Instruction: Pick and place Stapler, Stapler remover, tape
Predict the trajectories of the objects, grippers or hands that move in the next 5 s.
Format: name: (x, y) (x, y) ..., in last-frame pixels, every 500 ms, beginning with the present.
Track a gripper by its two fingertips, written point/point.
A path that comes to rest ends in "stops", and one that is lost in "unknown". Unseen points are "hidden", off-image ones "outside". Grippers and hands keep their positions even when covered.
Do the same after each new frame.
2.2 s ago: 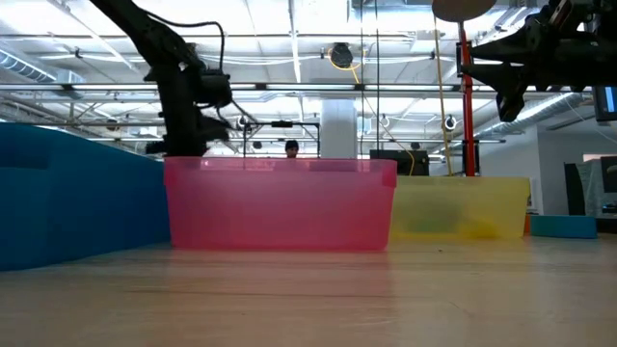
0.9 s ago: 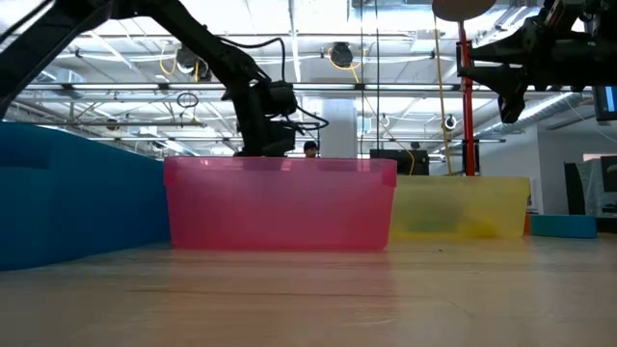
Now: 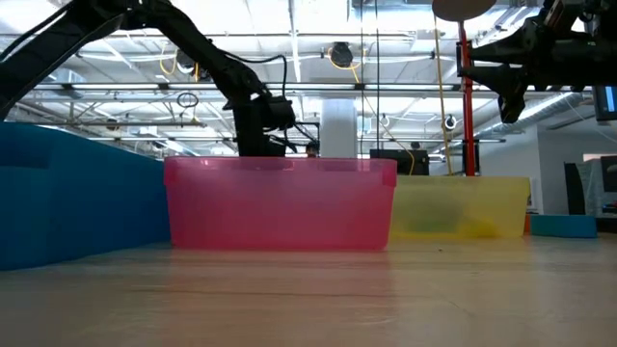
green stapler remover: hidden hidden hidden hidden hidden (358, 69) (373, 51) (388, 34) (374, 59) (361, 84) hidden
robot's left gripper: (254, 200)/(267, 202) (255, 214)/(268, 216) (254, 220)/(266, 221) (257, 219)/(260, 219) (294, 144)/(296, 141) (363, 66)/(364, 61) (383, 45)/(384, 39) (390, 29)/(391, 23) (387, 26)/(388, 19) (365, 79)/(369, 73) (371, 141)/(376, 138)
robot's right gripper: (464, 56)/(460, 70) (464, 56)/(460, 71) (462, 59)/(459, 73) (462, 60)/(459, 73) (459, 65)/(457, 78) (429, 40)/(428, 47) (390, 30)/(390, 30) (381, 50)/(381, 50) (380, 54)/(380, 54) (412, 31)/(412, 31) (449, 44)/(449, 44)

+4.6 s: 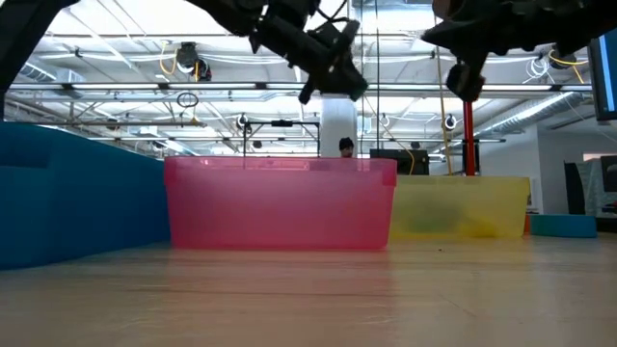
robot's left gripper: (363, 91)/(367, 86) (375, 147)/(380, 145) (375, 179)/(380, 178) (382, 179)/(386, 179) (378, 186)/(384, 187) (374, 188)/(383, 188) (382, 185)/(389, 187) (358, 162)/(366, 165) (264, 185)/(272, 189) (238, 195)/(241, 197) (241, 197)/(243, 197)
robot's right gripper: (422, 35)/(422, 35) (449, 44)/(449, 44) (449, 44)/(449, 44) (449, 44)/(449, 44) (447, 41)/(447, 41) (447, 41)/(447, 41) (426, 80)/(426, 80) (421, 115)/(421, 115) (430, 91)/(430, 91) (433, 91)/(434, 94) (459, 81)/(460, 89)

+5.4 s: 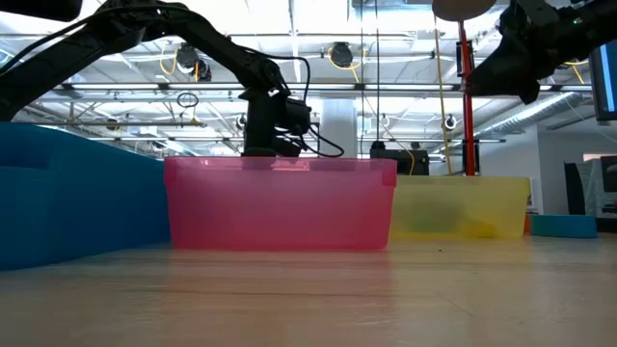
yellow stapler remover: hidden hidden hidden hidden hidden hidden (356, 130) (403, 120) hidden hidden hidden
robot's left gripper: (251, 198)/(251, 198) (255, 198)/(254, 199) (245, 211)/(243, 213) (253, 219)/(251, 223) (257, 221)/(257, 222) (269, 192)/(269, 192) (368, 124)/(369, 123) (406, 137)/(408, 136) (395, 181)/(398, 180) (392, 195)/(396, 194) (388, 179)/(398, 175)

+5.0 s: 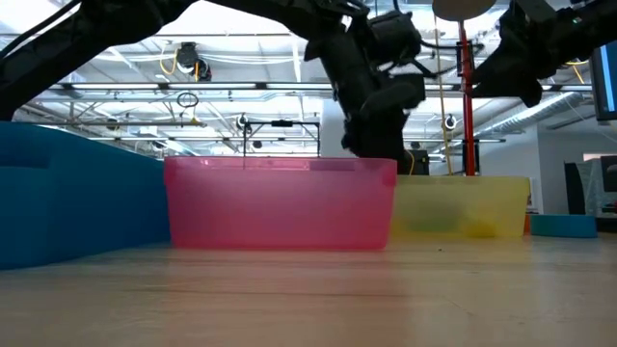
robot's left gripper: (388, 179)/(398, 175) (365, 103)/(374, 92) (331, 85)/(337, 71) (263, 86)/(271, 72) (219, 89)/(230, 76) stops
robot's right gripper: (465, 84)/(467, 96) (460, 65)/(459, 77) (455, 45)/(453, 53) (501, 92)/(497, 99) (560, 134)/(553, 138) (569, 157)/(563, 162) (579, 180)/(573, 185) (569, 187)/(563, 189) (583, 198)/(567, 202) (561, 195)/(554, 201) (554, 195)/(557, 201)

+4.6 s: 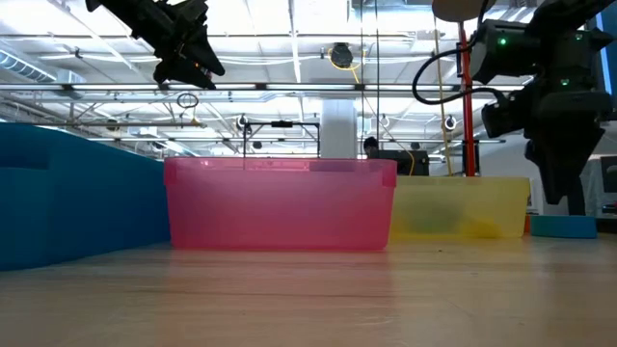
blue tape roll: (563, 227) (563, 227) (566, 225) (582, 226) (541, 146) (431, 36) (378, 7) (352, 2) (345, 4) (337, 4) (332, 5)
robot's left gripper: (216, 87)/(225, 75) (216, 87)/(225, 75) (216, 88)/(224, 75) (217, 86)/(225, 73) (223, 79)/(229, 62) (255, 38)/(259, 18) (298, 30)/(305, 11) (312, 34)/(319, 9) (319, 38)/(324, 7) stops
robot's right gripper: (561, 194)/(556, 201) (557, 200)/(562, 206) (565, 232)/(579, 236) (578, 237)/(583, 239) (565, 149)/(568, 154) (416, 8)/(415, 14) outside outside outside outside outside

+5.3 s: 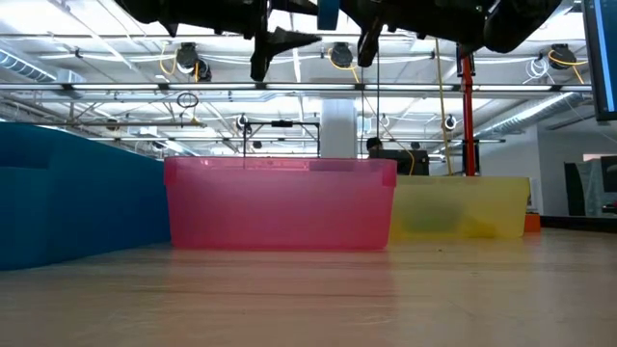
blue tape roll: (329, 6) (325, 7) (316, 12) (223, 57) (112, 128) hidden hidden hidden hidden hidden hidden
robot's left gripper: (320, 35)/(323, 11) (321, 18)/(321, 14) (316, 28)/(316, 25) (235, 67)/(236, 65) (104, 137)/(105, 136) (66, 174)/(68, 175) (62, 183)/(65, 186) (63, 170)/(74, 176) (150, 104)/(166, 97) (197, 86)/(210, 77) (210, 83)/(222, 73)
robot's right gripper: outside outside outside/(313, 12) outside/(314, 15) (319, 7)/(315, 28) (319, 8)/(315, 28) (319, 7)/(315, 28) outside/(321, 17) (397, 67)/(400, 78) (487, 131)/(494, 141) (535, 175)/(541, 178)

